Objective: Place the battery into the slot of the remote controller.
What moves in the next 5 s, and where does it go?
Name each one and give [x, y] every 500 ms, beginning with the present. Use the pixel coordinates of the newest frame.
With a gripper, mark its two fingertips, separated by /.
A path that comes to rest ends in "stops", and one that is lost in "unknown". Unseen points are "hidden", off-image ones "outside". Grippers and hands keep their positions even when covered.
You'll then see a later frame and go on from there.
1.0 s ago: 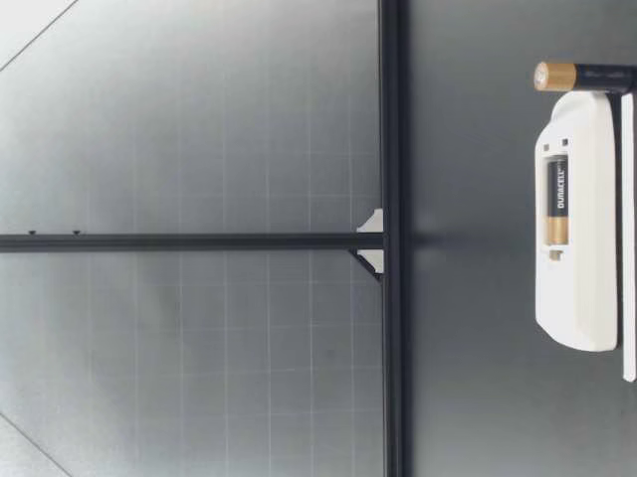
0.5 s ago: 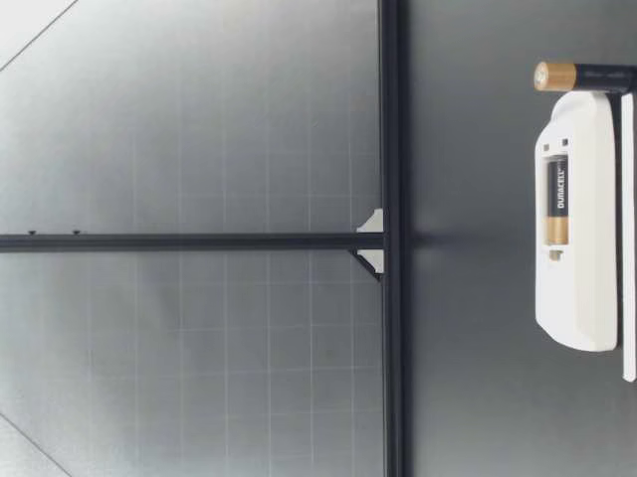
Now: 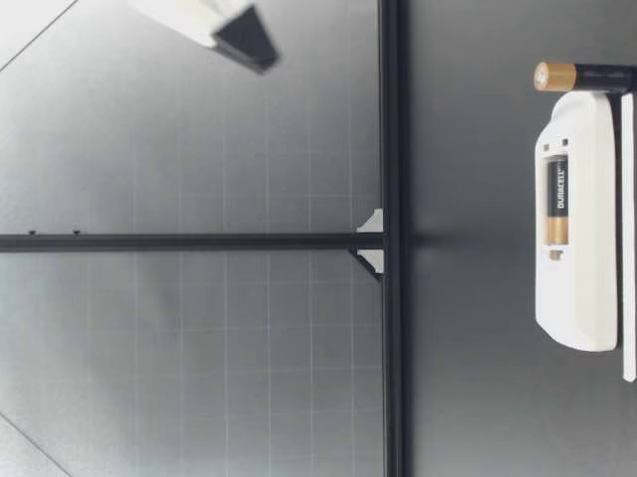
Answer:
black and copper AA battery: [585, 78] [585, 78] [585, 78] [567, 86] [549, 95] [519, 114] [474, 148] [471, 165] [509, 174] [542, 186] [552, 189]
robot's left gripper: outside outside outside outside outside outside [406, 375]/[406, 375] [501, 326]/[501, 326] [532, 318]/[532, 318] stops
robot's right gripper: [214, 48]/[214, 49] [384, 61]/[356, 86] [492, 68]/[446, 91] [541, 62]/[488, 86] [530, 71]/[508, 81] [406, 109]/[396, 114] [371, 117]/[364, 121] [422, 127]/[413, 130] [460, 139]/[448, 141] [503, 149]/[490, 149] [523, 151]/[508, 151]

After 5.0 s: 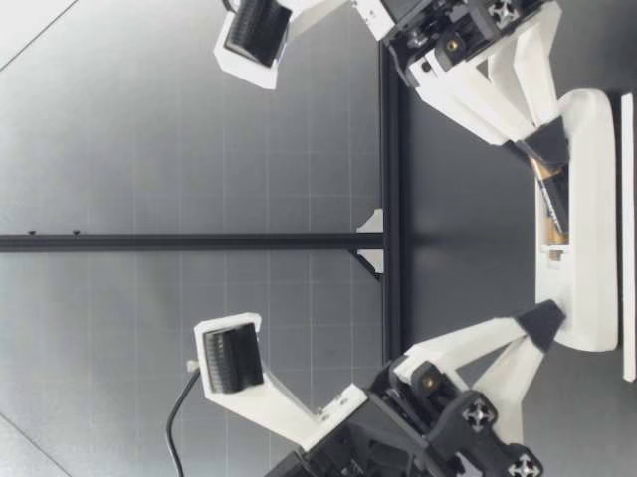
black and copper AA battery: [552, 189] [555, 189] [557, 189] [557, 189] [558, 190] [561, 195] stops
robot's left gripper: [535, 321]/[535, 321] [535, 321]/[535, 321] [535, 321]/[535, 321] [538, 319]/[538, 319] [539, 318]/[539, 318] [541, 319]/[541, 319] [539, 318]/[539, 318] [490, 237]/[490, 237] [530, 210]/[530, 210] [517, 216]/[517, 216] [368, 279]/[368, 279]
robot's right gripper: [523, 151]/[508, 151] [488, 158]/[454, 157] [390, 127]/[413, 111] [463, 106]/[467, 102] [489, 133]/[492, 129] [503, 149]/[506, 144] [507, 125]/[510, 121] [422, 89]/[425, 86] [426, 83]/[429, 80] [415, 85]/[417, 82] [312, 121]/[312, 121]

